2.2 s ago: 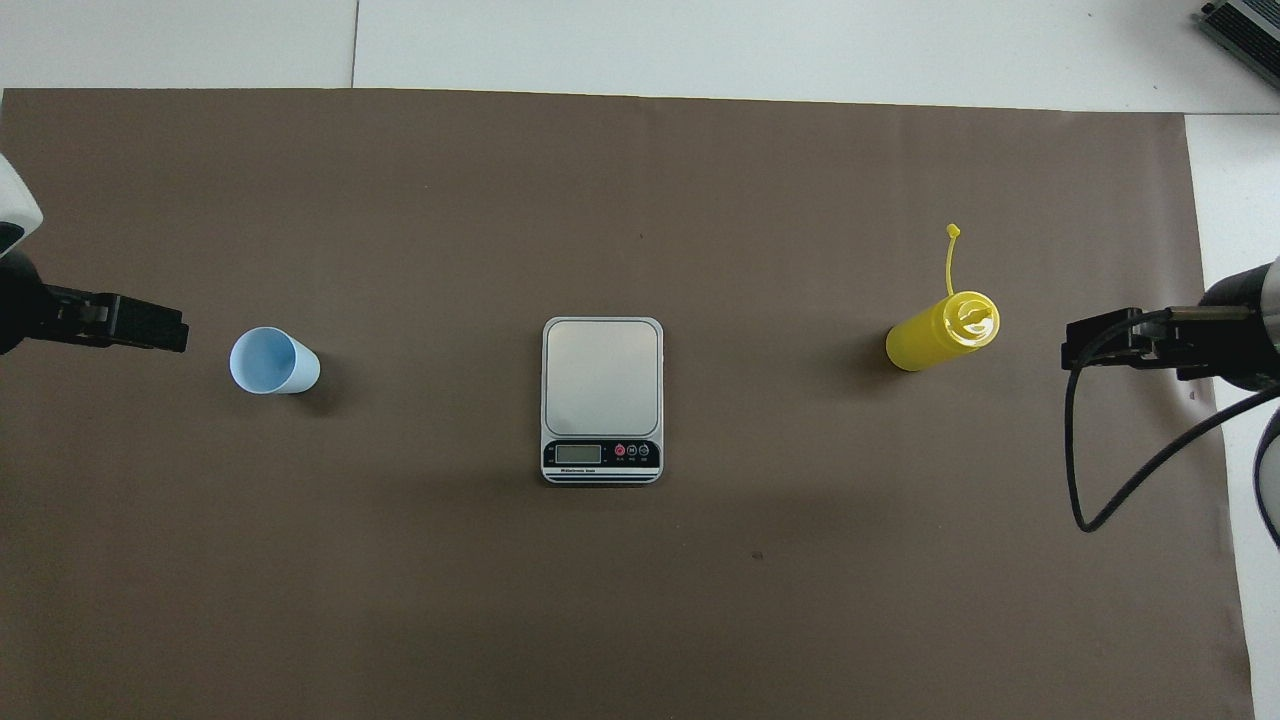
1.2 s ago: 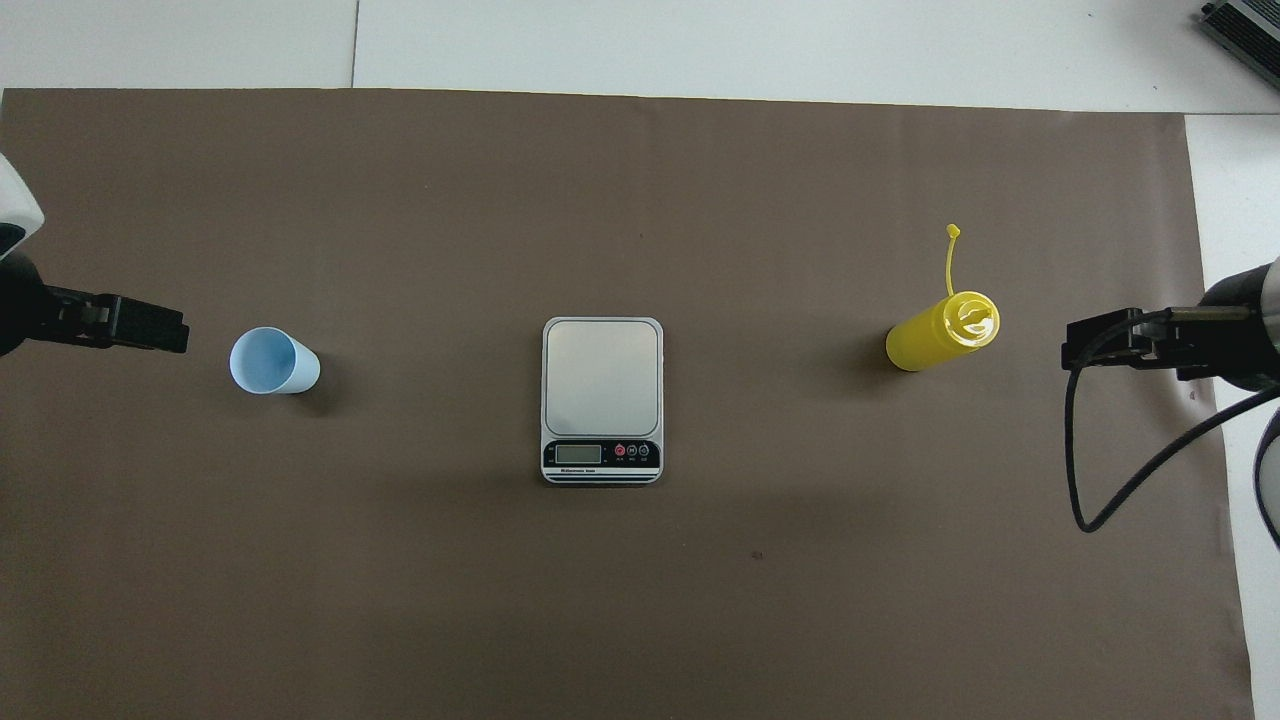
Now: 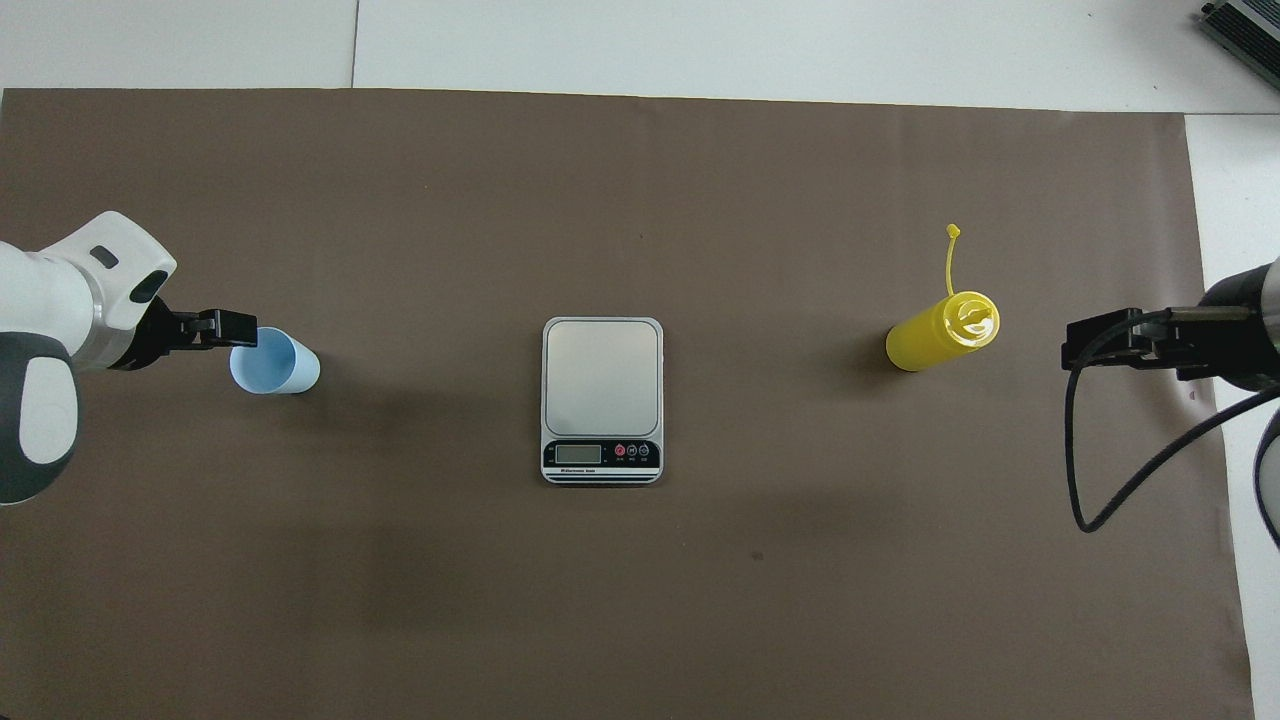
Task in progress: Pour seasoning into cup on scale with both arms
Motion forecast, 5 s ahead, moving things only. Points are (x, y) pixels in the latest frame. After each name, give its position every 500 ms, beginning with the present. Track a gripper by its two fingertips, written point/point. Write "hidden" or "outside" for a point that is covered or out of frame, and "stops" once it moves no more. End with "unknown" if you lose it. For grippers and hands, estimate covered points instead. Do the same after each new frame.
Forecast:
light blue cup: (274, 362) (274, 362) (274, 362) (270, 353) (266, 319) (321, 295) (458, 320) (552, 341) (587, 351) (596, 355) (600, 359)
robot's left gripper: (243, 334)/(159, 342) (261, 350)/(184, 360) (276, 350)/(204, 360) (258, 356)/(238, 358) (226, 323)/(223, 324) (291, 298)/(288, 299) (431, 336)/(428, 337) (535, 349)/(532, 350) (564, 363)/(561, 364) (572, 365)/(569, 366) (577, 363)/(568, 366)

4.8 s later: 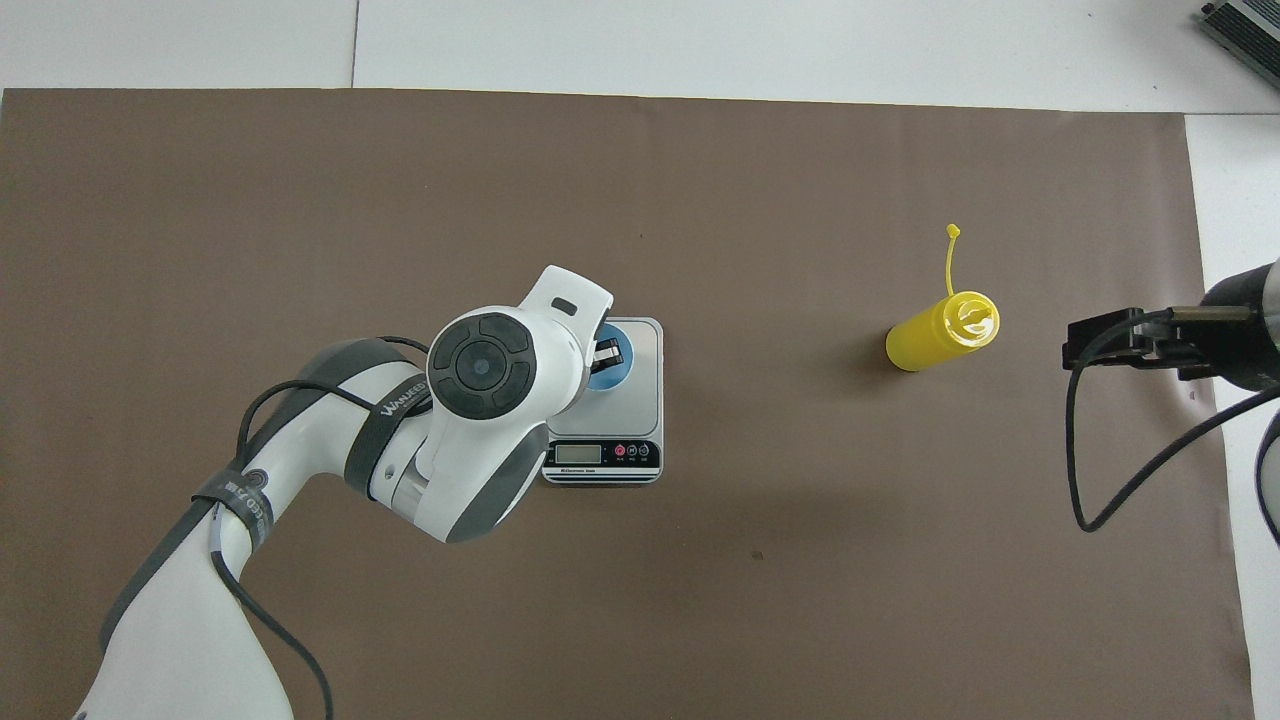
robot's left gripper: (574, 364)/(571, 366) (590, 355)/(548, 370) (493, 304)/(417, 334) (379, 319)/(293, 334) (293, 335)/(202, 335) (239, 336)/(142, 333) (186, 326)/(79, 326) (138, 330)/(19, 329) stops
robot's right gripper: (1182, 365)/(1073, 355) (1178, 365)/(1068, 356) (1173, 361)/(1063, 360) (1158, 334)/(1071, 361) (1134, 331)/(1076, 376) (1085, 321)/(1049, 377) (1037, 313)/(1010, 370) (979, 326)/(961, 384) (938, 311)/(920, 371) (932, 297)/(915, 352) (915, 294)/(904, 331)

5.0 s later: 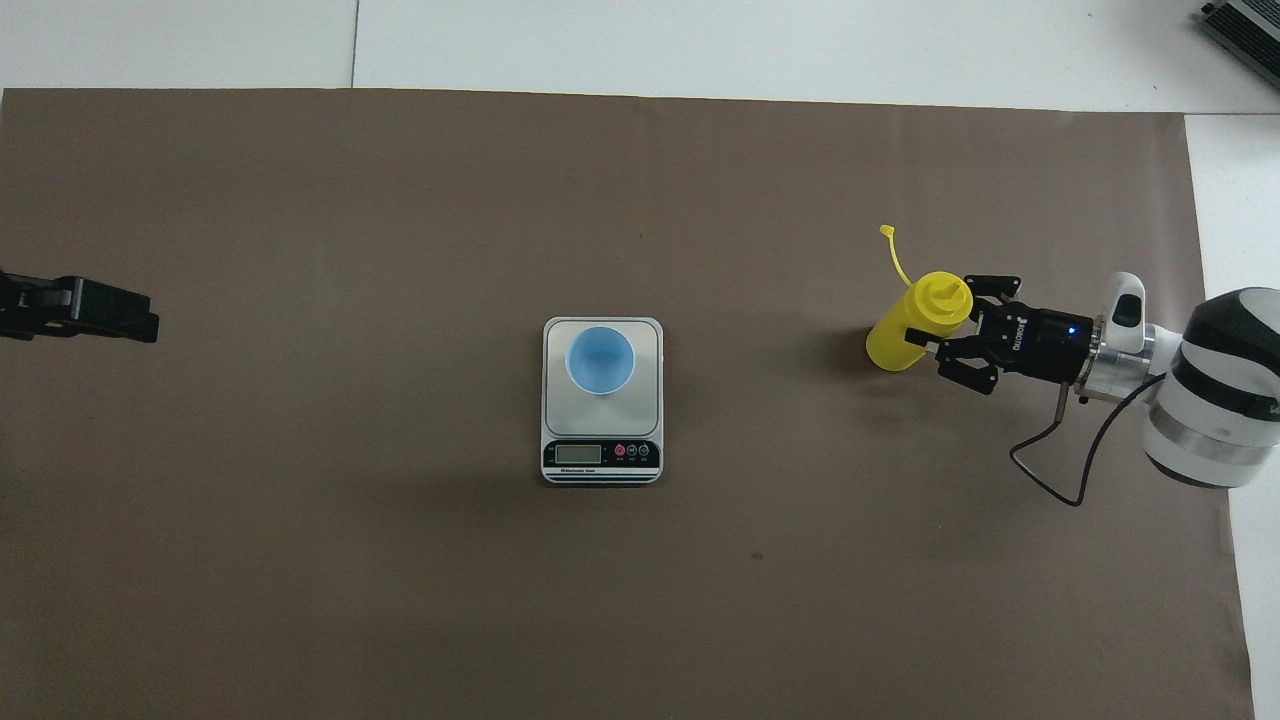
yellow squeeze bottle: (918, 322) (928, 296) (871, 265) (807, 253) (776, 264) (760, 286) (753, 298) (741, 298) (726, 299) (709, 310) (705, 309)
robot's right gripper: (915, 295)/(904, 331) (921, 271)/(910, 305) (866, 243)/(848, 279) (810, 227)/(785, 262) (787, 240)/(763, 275) (750, 260)/(730, 297) (742, 270)/(732, 308) (718, 277)/(719, 315) (697, 279)/(706, 315) (672, 296)/(690, 329) (671, 294)/(689, 326)

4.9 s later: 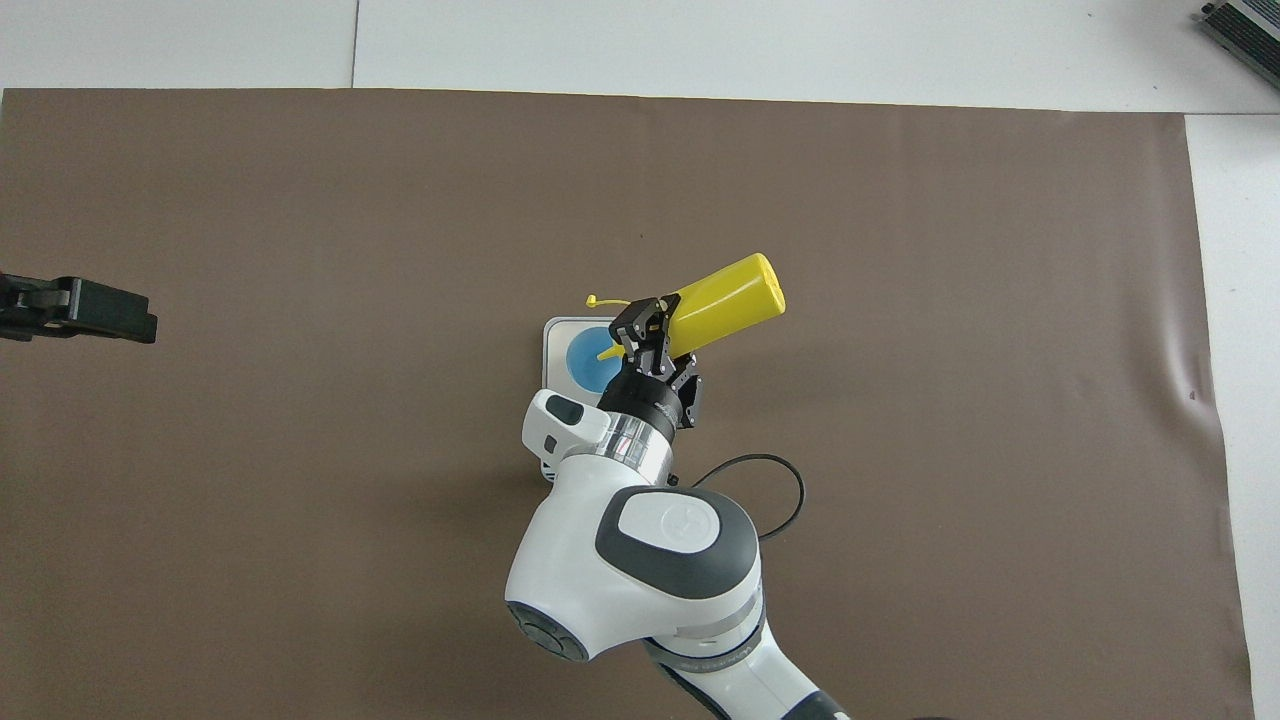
yellow squeeze bottle: (704, 310) (710, 304) (720, 294) (738, 290) (785, 296) (864, 257) (940, 256) (952, 292) (945, 321) (938, 337) (938, 336)
robot's right gripper: (670, 295)/(688, 327) (677, 287)/(694, 320) (685, 275)/(698, 310) (715, 262)/(715, 303) (770, 263)/(753, 308) (862, 232)/(840, 276) (936, 230)/(915, 270) (957, 277)/(938, 312) (942, 295)/(924, 330) (943, 305)/(920, 347) (969, 292)/(934, 355)

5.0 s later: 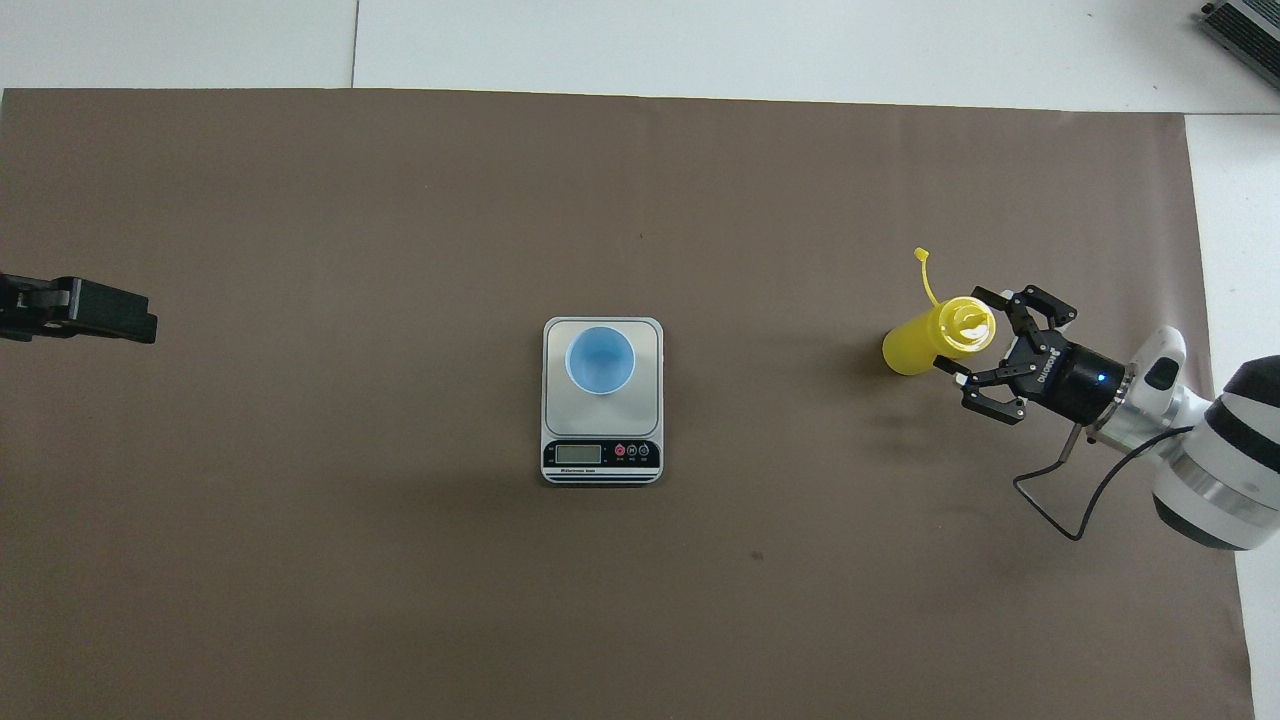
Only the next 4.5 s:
robot's right gripper: (970, 292)/(935, 355) (993, 322)/(964, 388) (1064, 304)/(1036, 377) (1090, 304)/(1054, 370) (1122, 299)/(1064, 352) (1159, 283)/(1073, 326) (1115, 333)/(1013, 350) (1105, 356)/(1002, 369) (1116, 366)/(1012, 368) (1146, 369)/(1039, 369)

